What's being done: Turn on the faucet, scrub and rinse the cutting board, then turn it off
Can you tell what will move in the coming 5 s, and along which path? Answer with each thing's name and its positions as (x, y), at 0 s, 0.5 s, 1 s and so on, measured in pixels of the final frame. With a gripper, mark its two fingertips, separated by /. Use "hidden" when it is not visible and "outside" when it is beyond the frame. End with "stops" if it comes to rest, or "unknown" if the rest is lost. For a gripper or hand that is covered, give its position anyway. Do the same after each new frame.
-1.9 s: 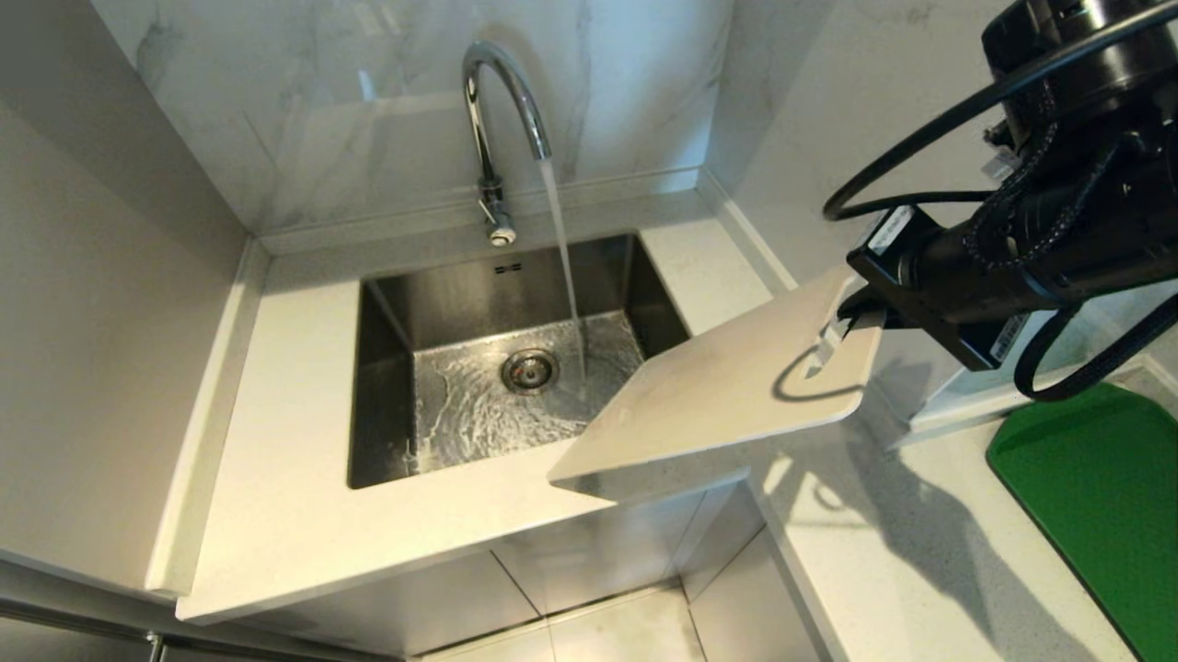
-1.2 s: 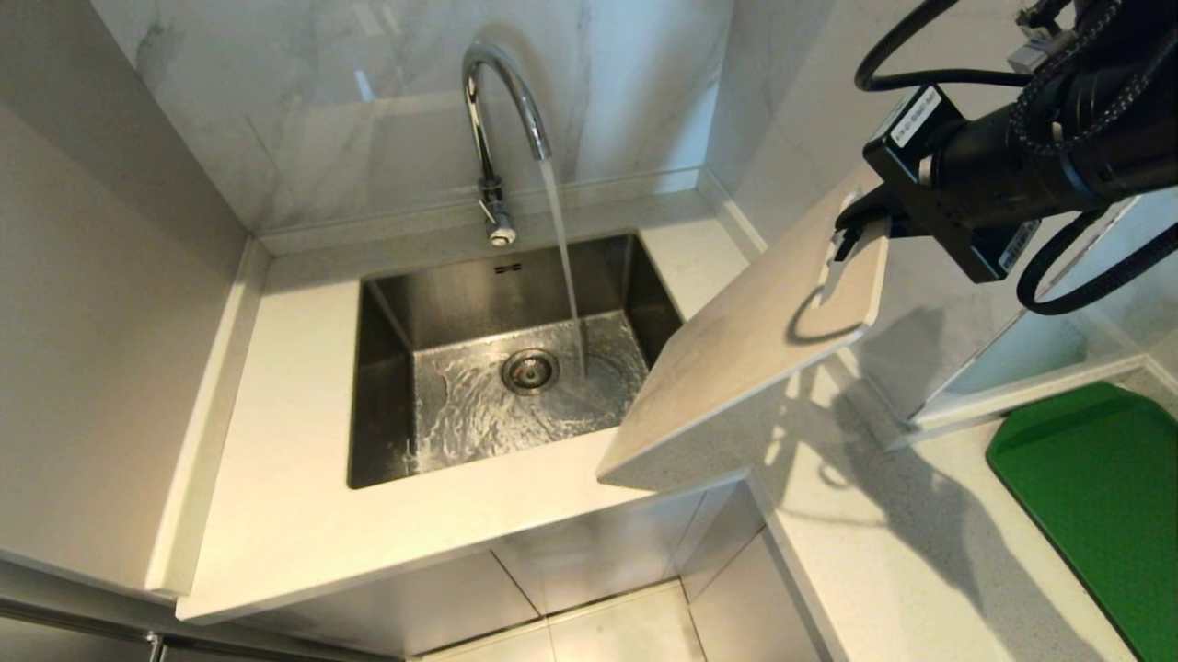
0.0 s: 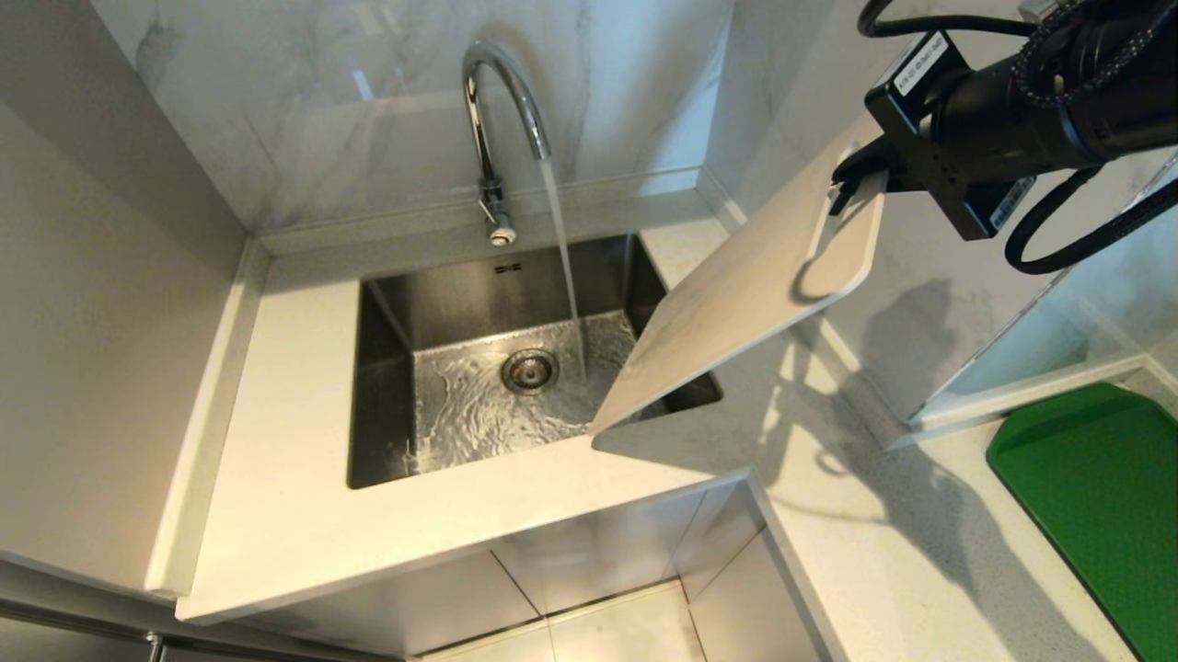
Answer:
beige cutting board: (755, 294) (759, 300) (762, 305) (760, 296) (722, 322) (640, 334) (598, 348) (584, 361) (647, 390) (728, 422) (799, 418)
robot's right gripper: (841, 171)/(846, 177) (846, 171)/(851, 177) (850, 178)/(855, 184) (847, 180)/(852, 186) (803, 194)/(808, 200) (720, 230)/(724, 235) (666, 261)/(670, 266) (651, 273)/(655, 278) (654, 269)/(658, 273) (755, 285)/(761, 290) (859, 321)/(867, 324)

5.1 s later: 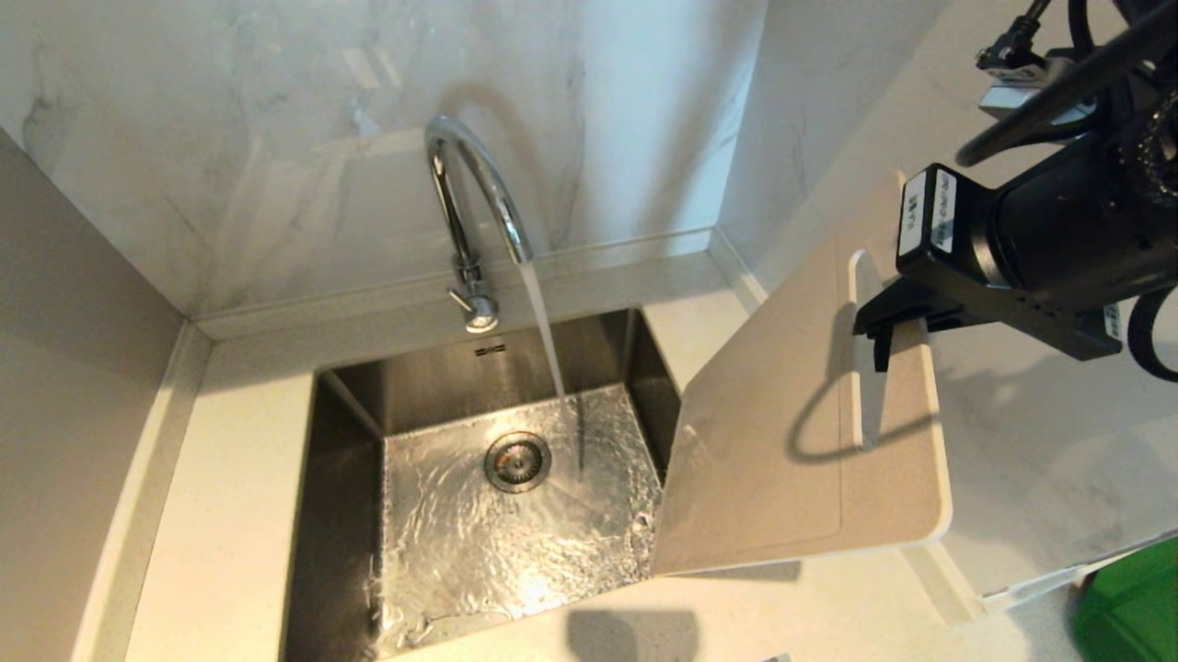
beige cutting board: (806, 410) (804, 386) (802, 362) (805, 344) (816, 338) (812, 343) (788, 362) stops
yellow and green sponge: hidden hidden hidden hidden (15, 594) (145, 473) (410, 324) (581, 270) (672, 262) (675, 316) (617, 413)
robot's left gripper: outside outside outside outside outside (177, 474)/(178, 476) (426, 333)/(428, 334) (599, 275)/(602, 276) (693, 270)/(696, 270) (697, 323)/(699, 323) (633, 423)/(635, 424)
robot's right gripper: (862, 318)/(869, 321) (836, 227)/(843, 228) (826, 199)/(833, 203) (879, 194)/(886, 199) (889, 186)/(896, 191) (876, 197)/(883, 203) (850, 211)/(856, 217) stops

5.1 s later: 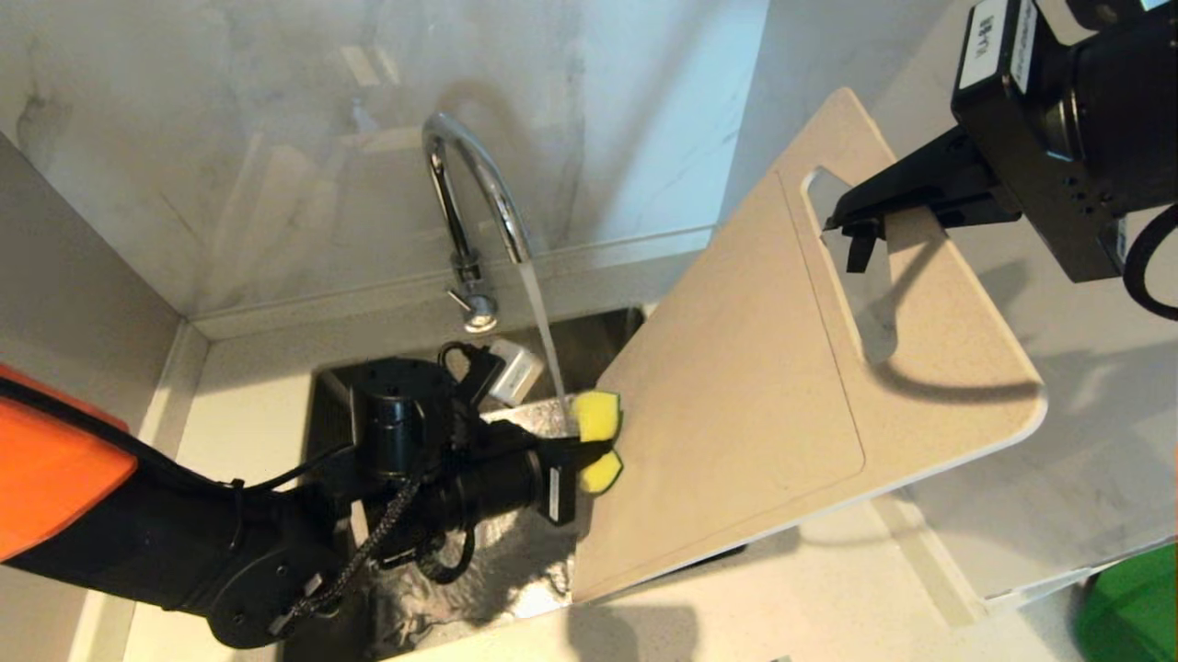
beige cutting board: (786, 366) (781, 366) (779, 367) (779, 366) (789, 362) (798, 361) (794, 359) (797, 362) (783, 367) (754, 371) (717, 374)
yellow and green sponge: (598, 441) (543, 483) (599, 371) (662, 269) (670, 299) (627, 375) (552, 469) (495, 459) (455, 403) (417, 362) (379, 320)
robot's left gripper: (612, 448)/(613, 449) (554, 497)/(555, 499) (589, 345)/(591, 346) (682, 270)/(685, 270) (709, 312)/(711, 313) (644, 378)/(646, 379) (567, 484)/(569, 485) (506, 460)/(508, 461) (464, 394)/(466, 394) (424, 378)/(426, 379) (402, 325)/(404, 325)
robot's right gripper: (840, 208)/(846, 214) (840, 210)/(846, 216) (839, 211)/(846, 217) (841, 209)/(847, 215) (844, 204)/(850, 210) (844, 199)/(850, 205) (852, 193)/(858, 200) (861, 201)/(867, 208) (863, 202)/(869, 208) (874, 236)/(880, 242) (773, 234)/(779, 240)

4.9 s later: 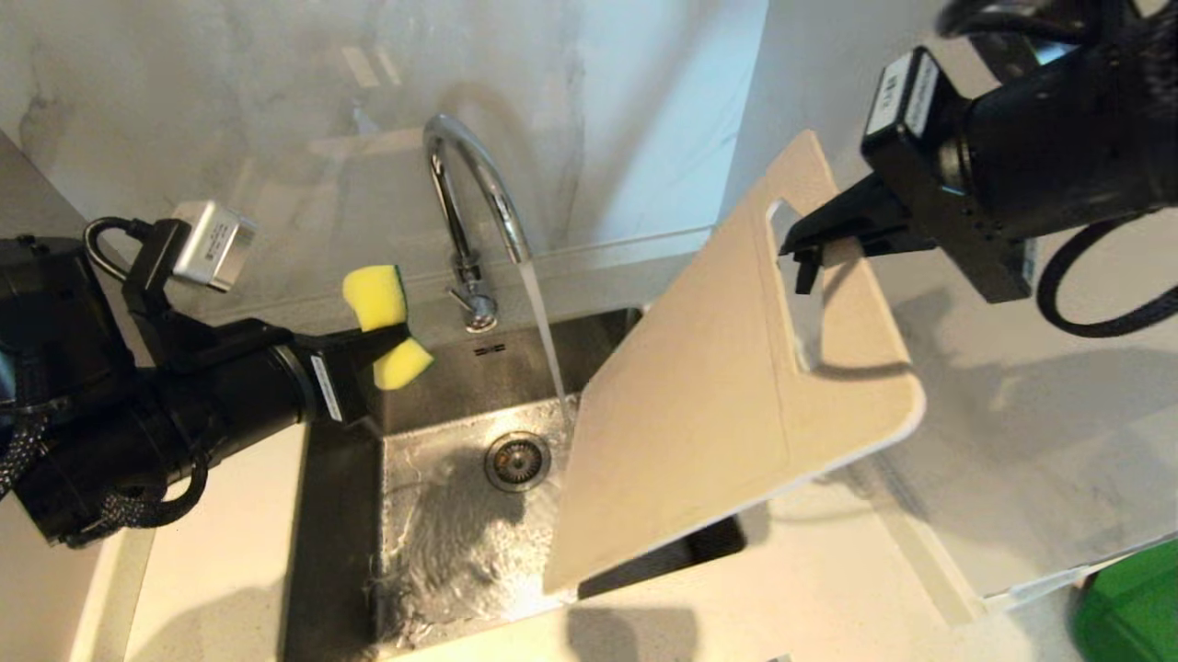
beige cutting board: (729, 375) (643, 369) (619, 362) (611, 355) (604, 349) (648, 348) (751, 365) (833, 421) (828, 478) (816, 516) (808, 547)
yellow and green sponge: (385, 327) (340, 275) (311, 273) (285, 282) (264, 291) (268, 298) (271, 301) (269, 298) (268, 295) (266, 297) (264, 308)
robot's left gripper: (407, 337)/(410, 337) (367, 282)/(369, 282) (335, 272)/(337, 272) (297, 287)/(299, 287) (293, 301)/(295, 301) (298, 311)/(300, 311) (301, 308)/(303, 308) (299, 308)/(302, 308) stops
robot's right gripper: (793, 237)/(799, 242) (694, 255)/(699, 258) (662, 280)/(667, 283) (666, 260)/(670, 264) (673, 250)/(676, 254) (712, 241)/(716, 246) (840, 227)/(845, 233) (915, 272)/(921, 278) (910, 351)/(917, 356) (917, 409)/(924, 413) (981, 526)/(991, 528)

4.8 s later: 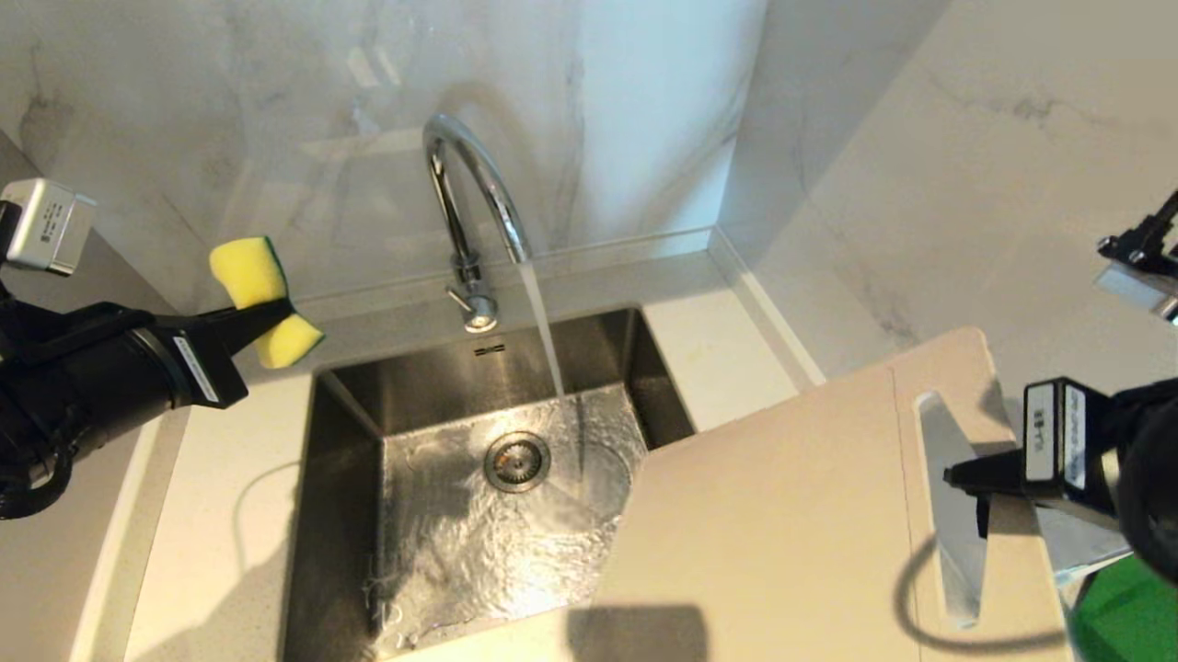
beige cutting board: (828, 533) (777, 568) (727, 598) (689, 610) (666, 612) (649, 597) (655, 565) (662, 564) (665, 565) (688, 565) (733, 567)
yellow and green sponge: (263, 302) (265, 317) (265, 322) (245, 322) (237, 316) (236, 323) (237, 340) (235, 350) (234, 359) (235, 365) (238, 371)
robot's left gripper: (294, 313)/(296, 313) (295, 326)/(297, 326) (296, 332)/(298, 332) (279, 333)/(282, 333) (272, 327)/(274, 327) (271, 337)/(273, 337) (270, 348)/(272, 348) (269, 360)/(271, 360) (266, 366)/(268, 367) (267, 374)/(270, 375) (270, 380)/(272, 381)
robot's right gripper: (961, 471)/(969, 473) (980, 579)/(993, 582) (929, 634)/(943, 636) (877, 648)/(889, 651) (849, 657)/(861, 660) (823, 627)/(834, 630) (827, 591)/(838, 594) (837, 597)/(848, 601) (828, 576)/(878, 592) (843, 603)/(928, 634) (896, 610)/(996, 660)

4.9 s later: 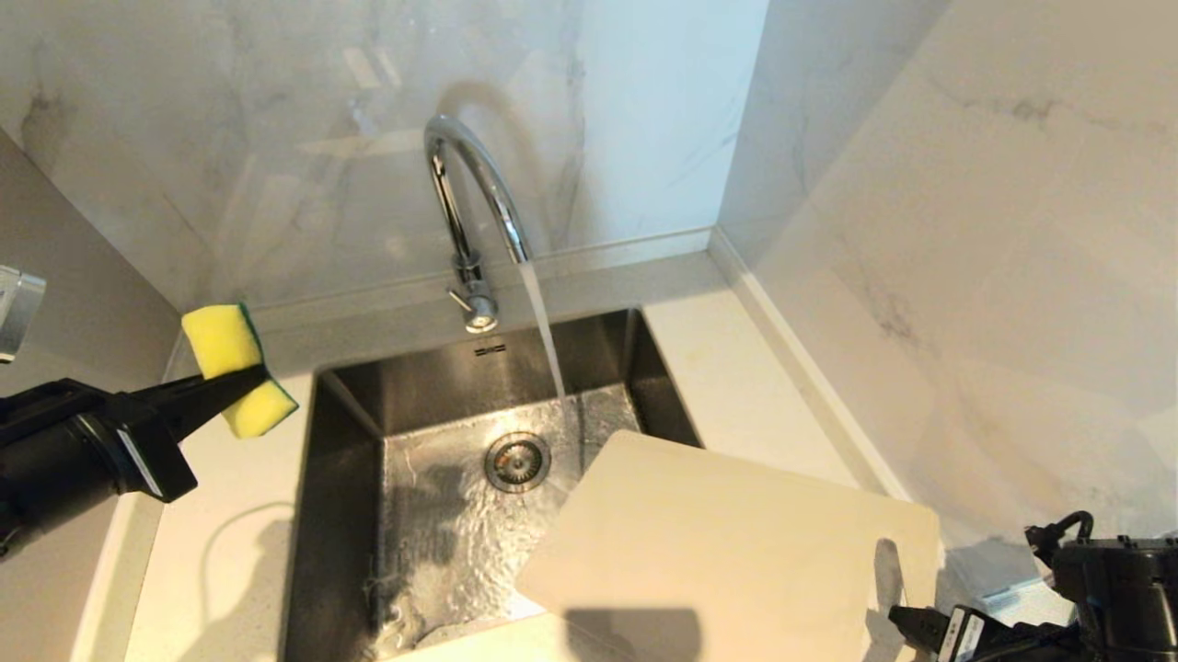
beige cutting board: (733, 566) (737, 569) (697, 562) (683, 559) stops
robot's right gripper: (894, 605)/(992, 653) (898, 610)/outside (915, 572)/(983, 659) (961, 564)/(1013, 660) (946, 479)/(1016, 565) (975, 452)/(1049, 484) (1057, 401)/(1062, 402) (1167, 371)/(1171, 373) outside outside outside

